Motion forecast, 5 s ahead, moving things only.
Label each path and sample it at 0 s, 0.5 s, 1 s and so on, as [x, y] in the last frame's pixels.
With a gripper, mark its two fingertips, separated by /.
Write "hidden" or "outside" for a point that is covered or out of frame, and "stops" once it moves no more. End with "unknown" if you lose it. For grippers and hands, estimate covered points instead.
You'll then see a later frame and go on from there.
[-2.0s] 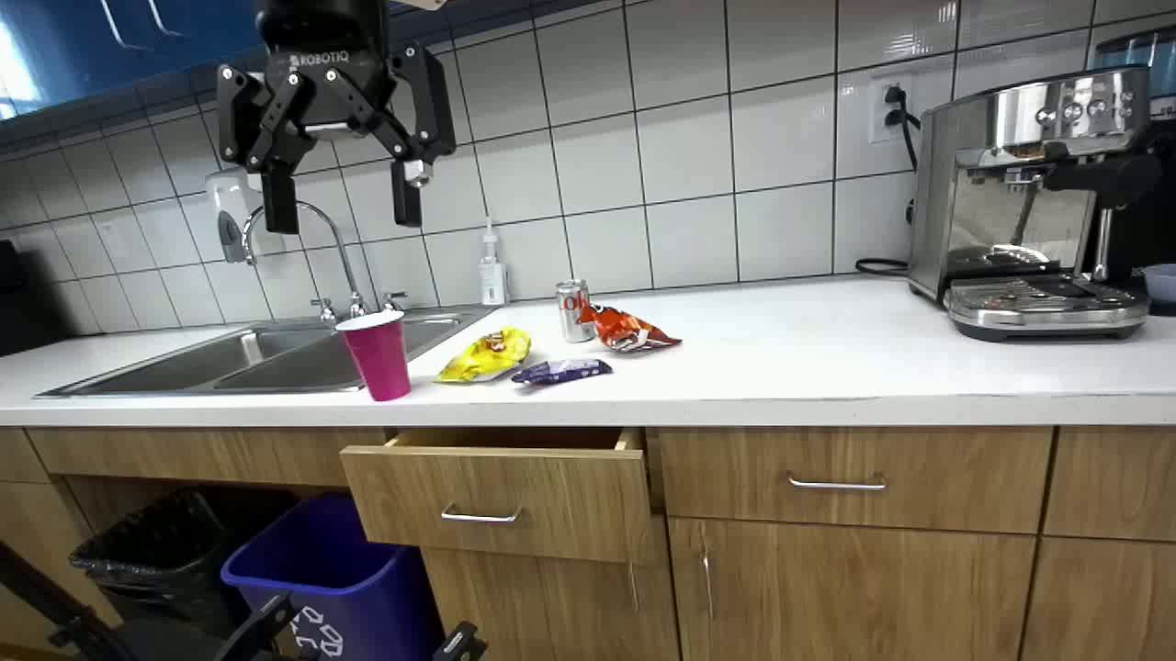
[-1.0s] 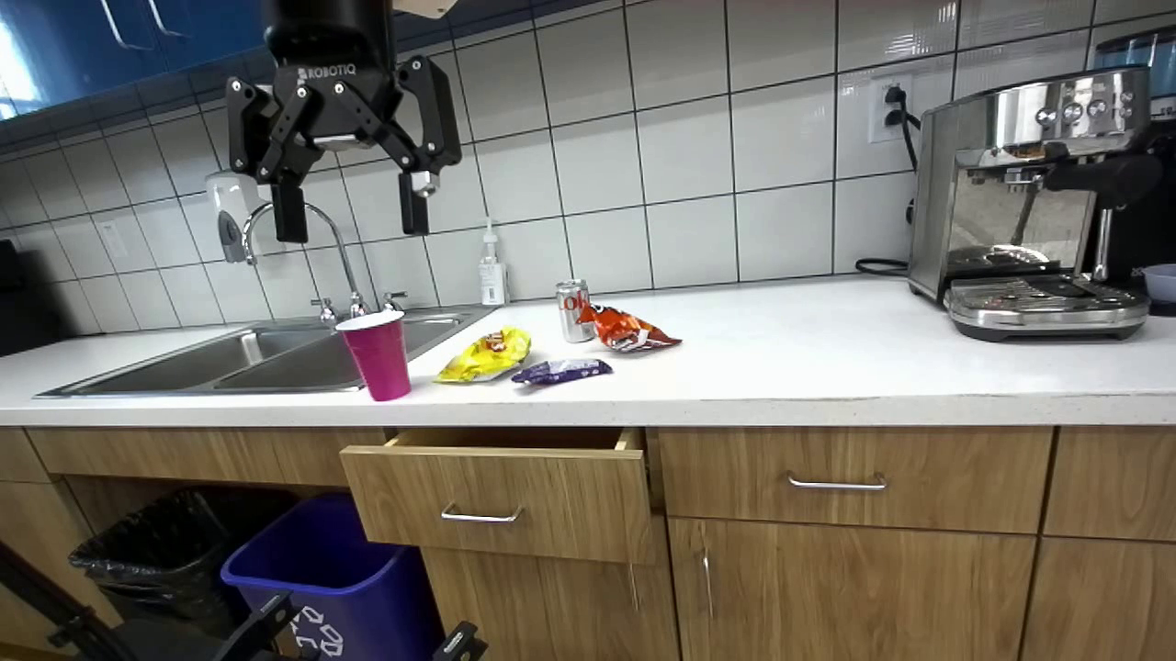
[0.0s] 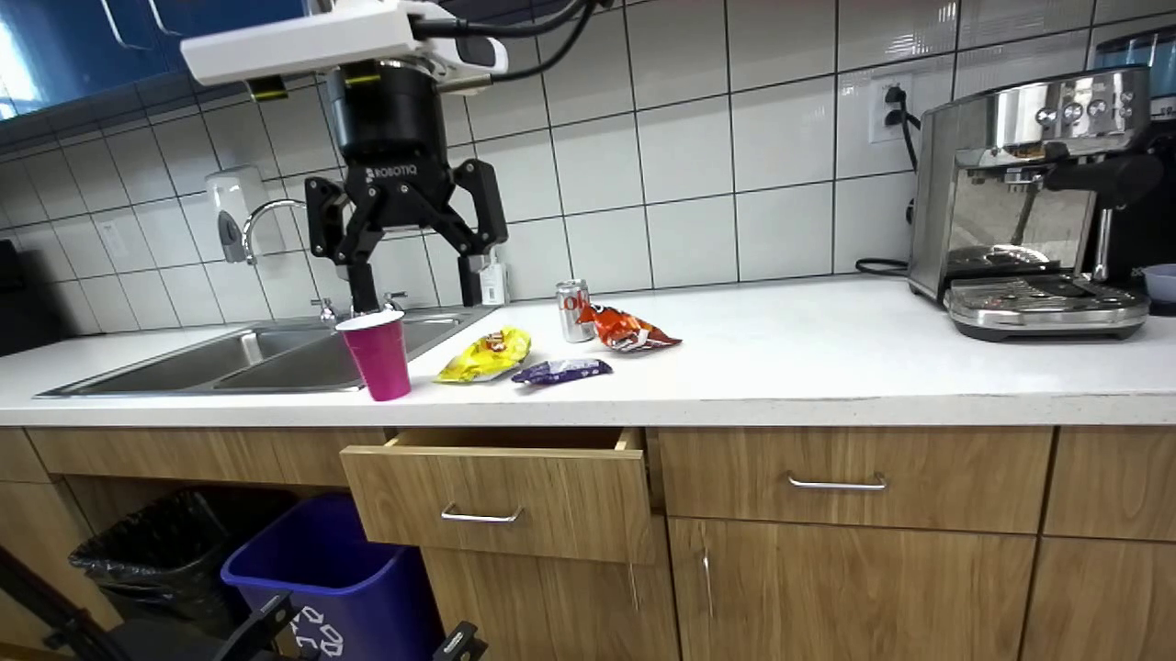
gripper: [473, 303]/[372, 310] [493, 331]/[400, 338] [510, 354]/[425, 360] [527, 382]/[450, 387] [537, 404]/[466, 410] [540, 408]/[470, 415] [540, 408]/[470, 414] [540, 408]/[470, 415] [545, 409]/[479, 418] [535, 419]/[471, 424] [540, 431]/[477, 436]

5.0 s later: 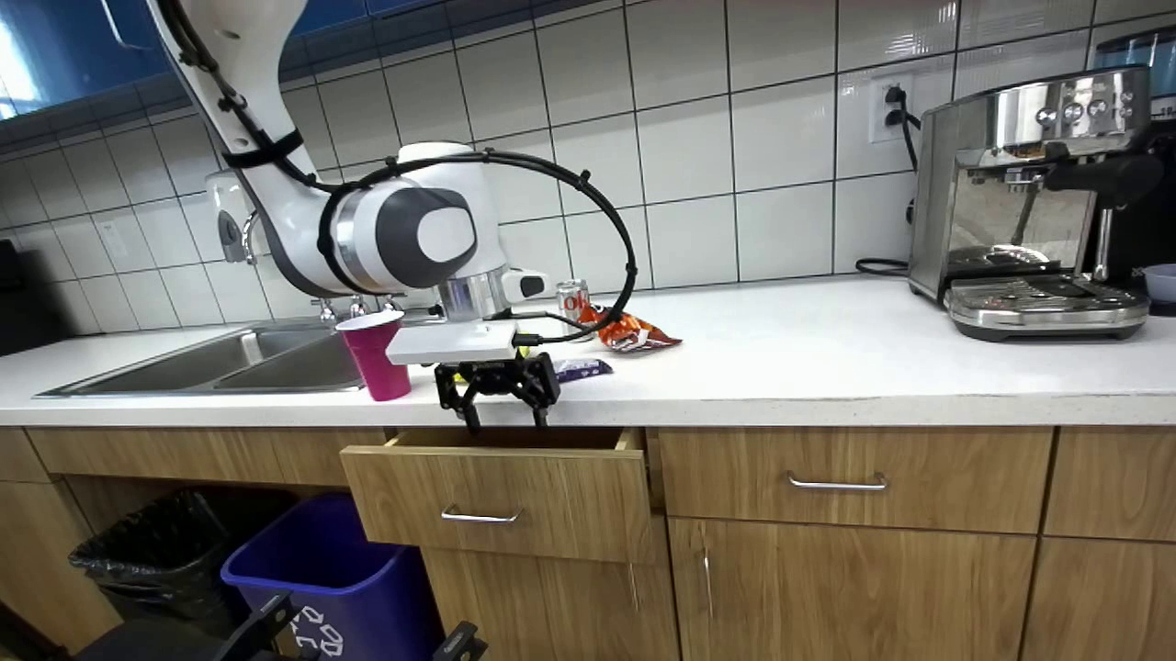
wooden drawer with metal handle: [500, 492] [500, 492] [500, 492] [500, 492] [500, 492] [499, 493] [496, 497] [493, 501] [486, 511] [479, 520] [474, 527]
gripper: [540, 431]/[477, 436] [539, 445]/[477, 447] [543, 444]/[482, 445] [546, 448]/[485, 449] [549, 453]/[488, 455] [549, 453]/[489, 455] [547, 457]/[486, 458] [541, 465]/[479, 466] [531, 480]/[467, 479] [513, 502]/[446, 500] [507, 509]/[439, 506]

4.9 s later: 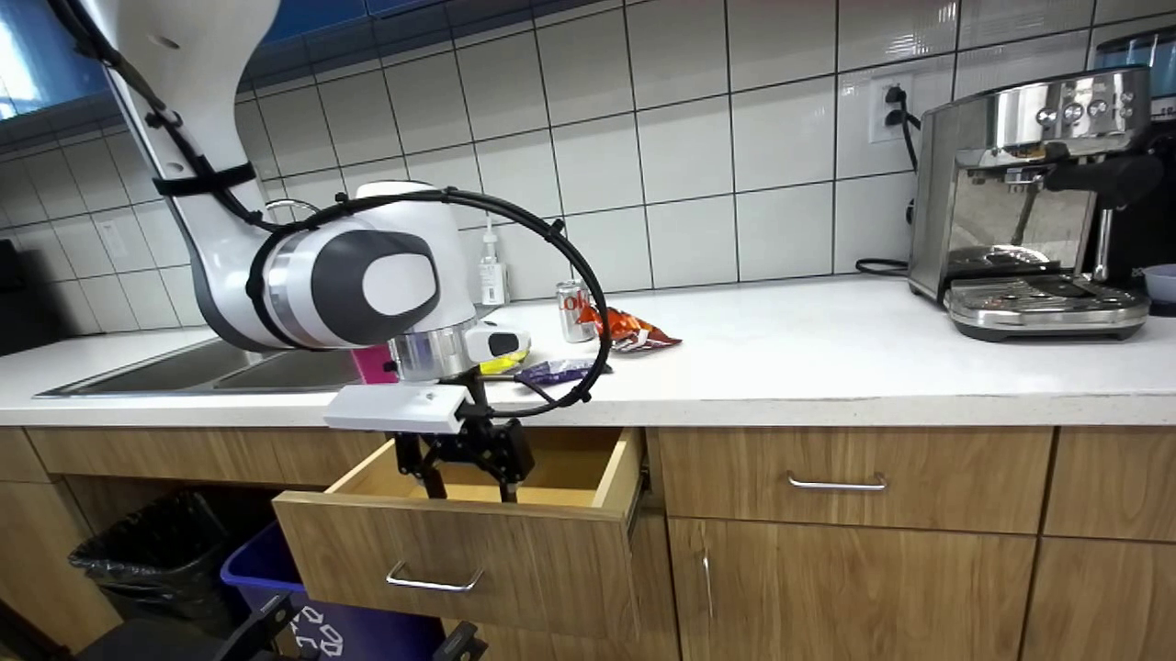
gripper: [507, 509]/[439, 506] [507, 505]/[439, 502] [501, 481]/[435, 479] [484, 445]/[420, 443] [494, 394]/[435, 395] [526, 348]/[469, 350] [542, 326]/[488, 326] [524, 319]/[470, 317] [513, 346]/[462, 341] stops

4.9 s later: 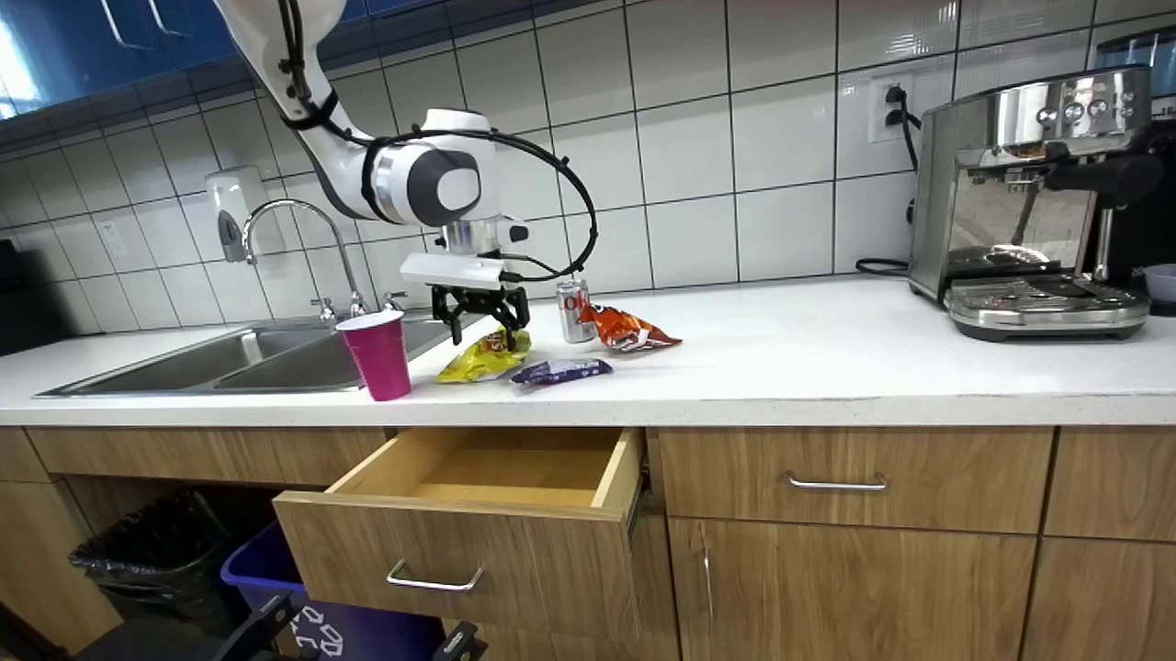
yellow chip bag: [487, 356] [487, 356] [487, 356] [487, 356] [490, 358] [493, 359] [488, 350] [477, 336] [469, 336] [469, 357] [448, 376]
gripper: [511, 349]/[460, 346] [514, 343]/[462, 340] [520, 341]/[467, 341] [511, 342]/[476, 343] [494, 344]/[491, 344] [494, 345]/[493, 345] [487, 337]/[487, 337] [476, 319]/[475, 319] [468, 318]/[467, 318] [469, 339]/[468, 339] [450, 356]/[450, 356]

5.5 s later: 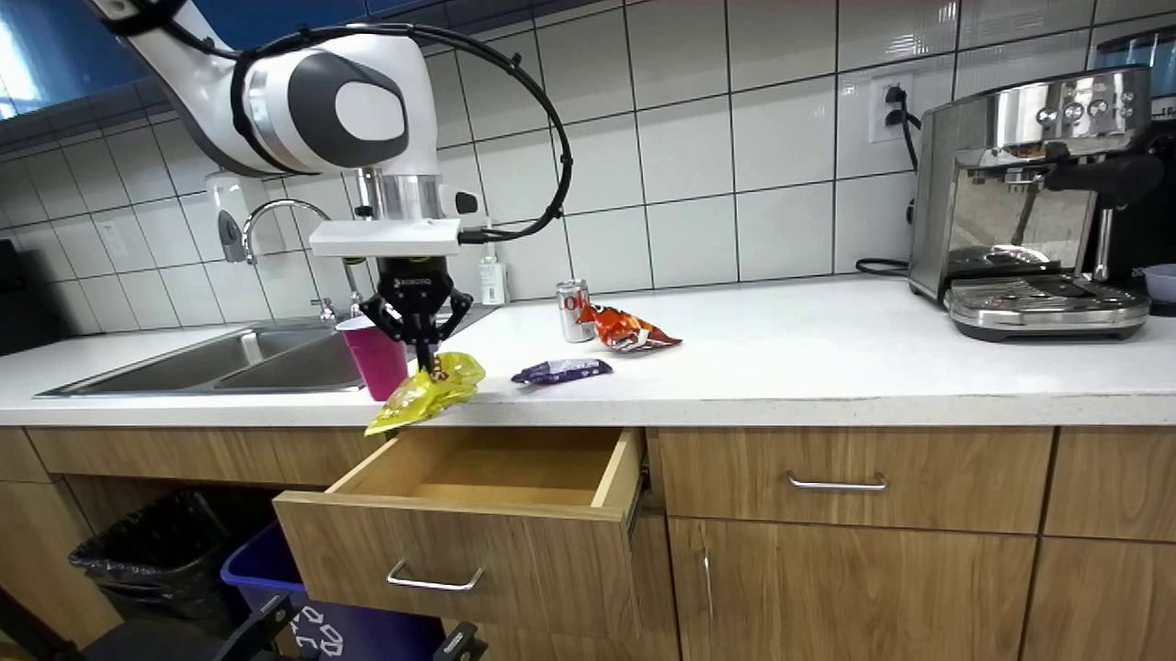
yellow chip bag: [428, 393] [435, 412] [452, 420] [454, 436] [455, 446] [459, 452] [463, 457] [463, 488] stops
gripper: [429, 371]/[428, 371] [435, 390]/[434, 390] [447, 398]/[446, 398] [442, 415]/[441, 415] [445, 427]/[445, 428] [452, 434]/[452, 434] [458, 437]/[454, 440] [471, 420]/[441, 442] [473, 410]/[422, 440] [482, 368]/[426, 394] [503, 336]/[443, 359]

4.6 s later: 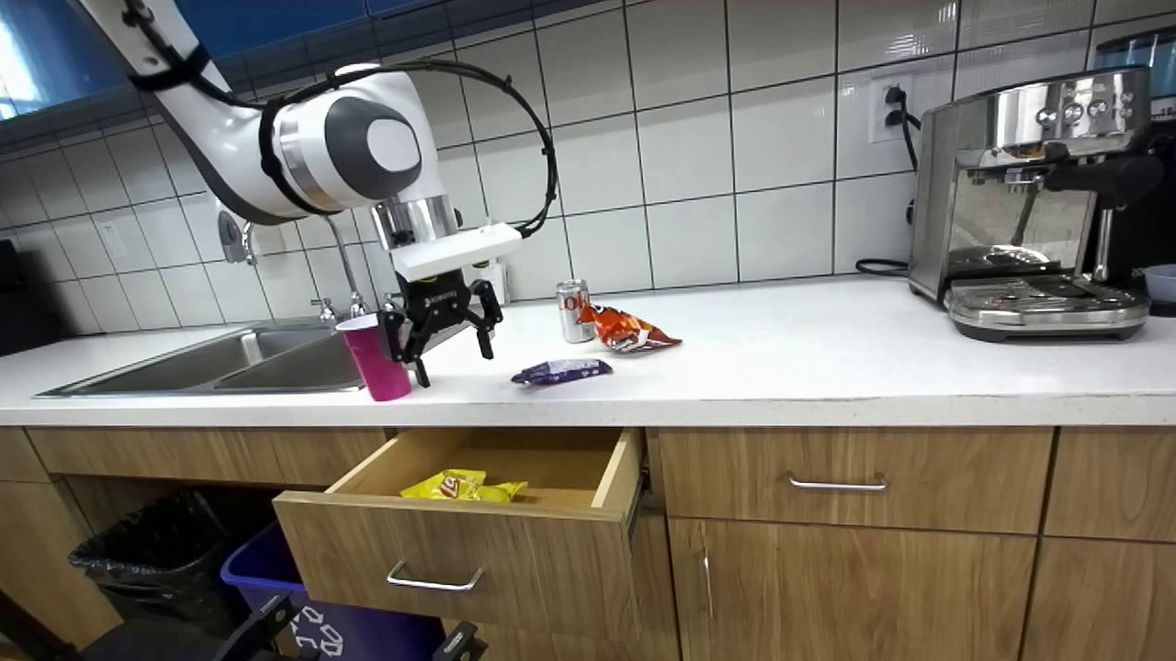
gripper: [485, 359]/[429, 385] [508, 332]/[447, 354] [536, 308]/[473, 325] [563, 298]/[503, 317] [600, 302]/[544, 325] [617, 307]/[565, 330] [624, 307]/[574, 332] [619, 313]/[582, 331] [605, 323]/[598, 327] [602, 325]/[601, 325] [608, 303]/[607, 303]

